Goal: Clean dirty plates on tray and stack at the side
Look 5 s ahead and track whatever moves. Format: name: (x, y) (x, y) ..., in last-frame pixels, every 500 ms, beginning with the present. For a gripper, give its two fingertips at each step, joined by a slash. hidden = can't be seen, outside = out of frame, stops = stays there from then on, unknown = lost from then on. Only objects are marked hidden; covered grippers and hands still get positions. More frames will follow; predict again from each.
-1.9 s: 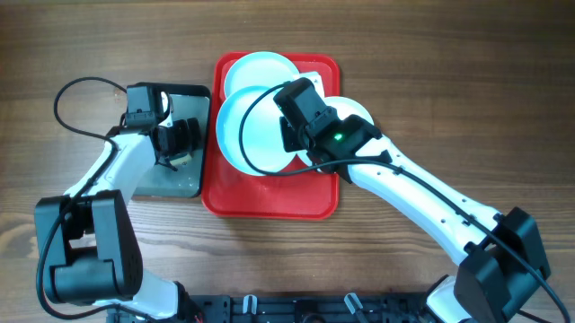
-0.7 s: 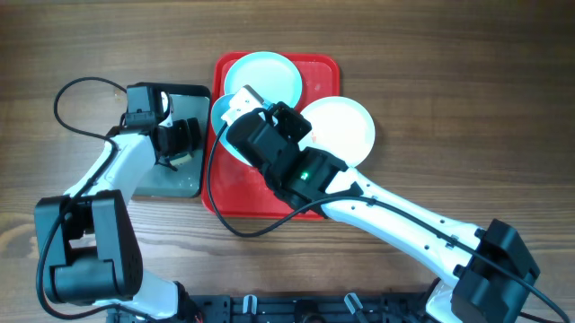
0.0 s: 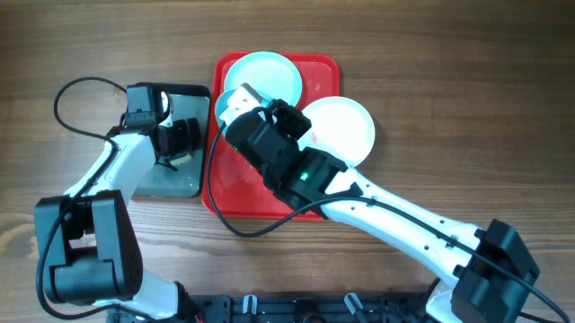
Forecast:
clean light blue plate: (249, 126) (263, 113) (278, 101) (292, 89) (390, 67) (401, 77) (390, 94) (380, 106) stops
robot's right gripper: (274, 102)/(274, 102) (272, 106)/(272, 106) (276, 114)/(276, 114) (342, 75)/(343, 75) (445, 70)/(445, 70) (450, 96)/(450, 96) (433, 109)/(433, 109) (415, 112)/(415, 112) (405, 110)/(420, 112) (379, 115)/(393, 114) (368, 128)/(381, 126)

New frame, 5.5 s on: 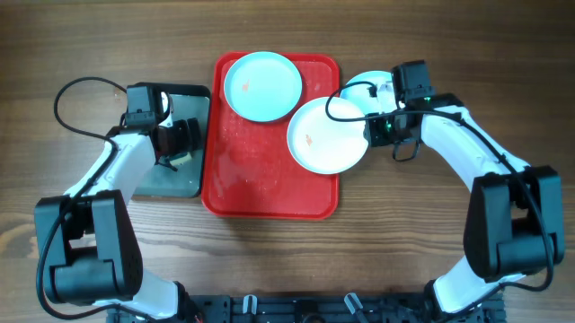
white plate: (328, 135) (325, 147) (279, 161) (268, 163) stops
robot's right gripper: (365, 135)/(375, 134) (362, 137)/(362, 137) (317, 154)/(317, 154) (307, 157)/(310, 158) (310, 129)/(313, 129) (296, 130)/(308, 128) (280, 71)/(297, 69) (285, 73)/(299, 71) (295, 73)/(306, 72) (303, 73)/(310, 72) (305, 75)/(326, 67)

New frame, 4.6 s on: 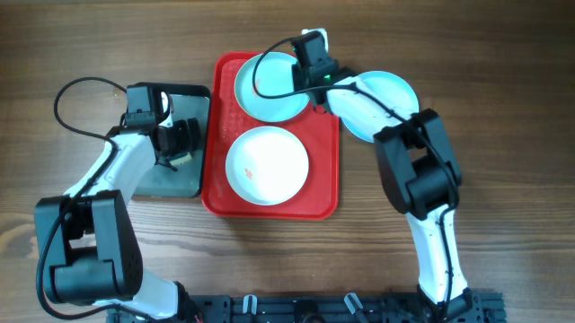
white plate: (267, 165) (267, 165) (267, 165) (267, 165) (267, 165) (266, 166) (262, 164) (259, 164) stops
robot's right gripper: (305, 69)/(319, 68) (307, 88)/(328, 80) (304, 148)/(318, 142) (294, 152)/(304, 146) (297, 154)/(302, 151) (303, 161)/(307, 161) (305, 164)/(305, 164) (294, 169)/(302, 172) (285, 157)/(298, 159) (293, 151)/(308, 150) (288, 154)/(304, 151)

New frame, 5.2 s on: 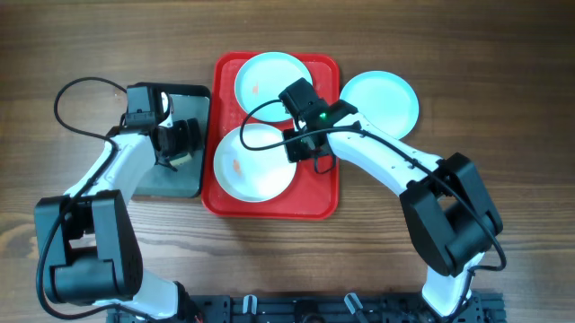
white plate: (255, 162) (255, 162) (255, 162) (255, 162) (255, 162) (255, 162) (263, 164) (269, 165) stops
yellow-green sponge: (181, 153) (179, 152) (178, 152) (178, 152) (178, 152) (178, 152) (178, 152) (178, 152) (176, 147) (173, 138) (169, 130)
robot's left gripper: (157, 145)/(197, 136) (154, 147)/(193, 138) (168, 146)/(178, 143) (168, 145)/(178, 143) (169, 145)/(176, 143) (169, 145)/(176, 143) (169, 145)/(176, 143) (169, 145)/(178, 143) (172, 144)/(174, 144) (173, 144)/(173, 144) (164, 130)/(164, 130)
robot's right gripper: (290, 150)/(307, 147) (291, 149)/(308, 145) (291, 150)/(308, 146) (285, 143)/(305, 137) (291, 147)/(301, 145) (293, 150)/(294, 150) (304, 154)/(304, 154) (308, 155)/(308, 155) stops

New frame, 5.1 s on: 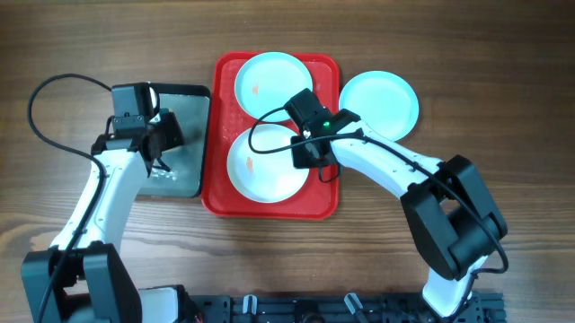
white plate: (268, 163) (268, 163) (268, 163) (268, 163) (265, 162) (263, 160) (261, 160) (261, 160) (260, 160) (255, 161) (254, 161)
yellow-green sponge: (168, 128) (168, 131) (167, 134) (166, 137) (169, 133) (172, 129) (179, 127) (192, 127) (183, 127) (195, 132) (228, 142)
robot's left gripper: (163, 131)/(164, 131) (163, 133)/(163, 133) (158, 134)/(158, 134) (157, 135)/(157, 135) (160, 133)/(160, 133) (169, 130)/(169, 130) (171, 127)/(171, 127) (197, 136)/(197, 136) (170, 129)/(171, 129) (186, 132)/(186, 132) (227, 143)/(228, 143)
robot's right gripper: (308, 157)/(308, 157) (307, 157)/(308, 157) (302, 158)/(314, 157) (297, 152)/(310, 151) (303, 152)/(303, 152) (303, 153)/(303, 153) (302, 153)/(302, 153) (301, 153)/(301, 153) (301, 153)/(301, 152) (294, 154)/(295, 154) (294, 154)/(294, 154)

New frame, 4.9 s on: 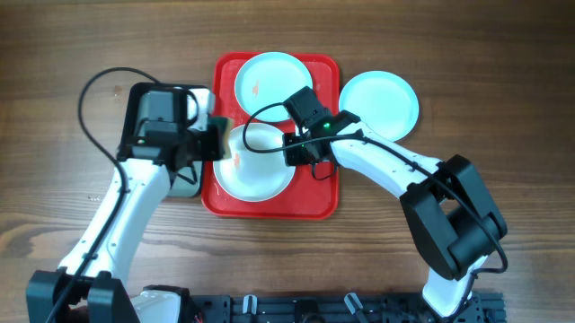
yellow-green sponge: (223, 137) (236, 154) (234, 159) (233, 160) (233, 162) (234, 163) (254, 168) (257, 153) (231, 158) (238, 165) (256, 168)
robot's left gripper: (219, 139)/(219, 139) (234, 153)/(235, 153) (231, 155)/(231, 155) (230, 160)/(231, 160) (233, 161)/(233, 161) (235, 162)/(235, 162) (260, 168)/(260, 168) (252, 153)/(252, 153) (229, 158)/(229, 158) (241, 165)/(242, 165) (255, 168)/(255, 168)

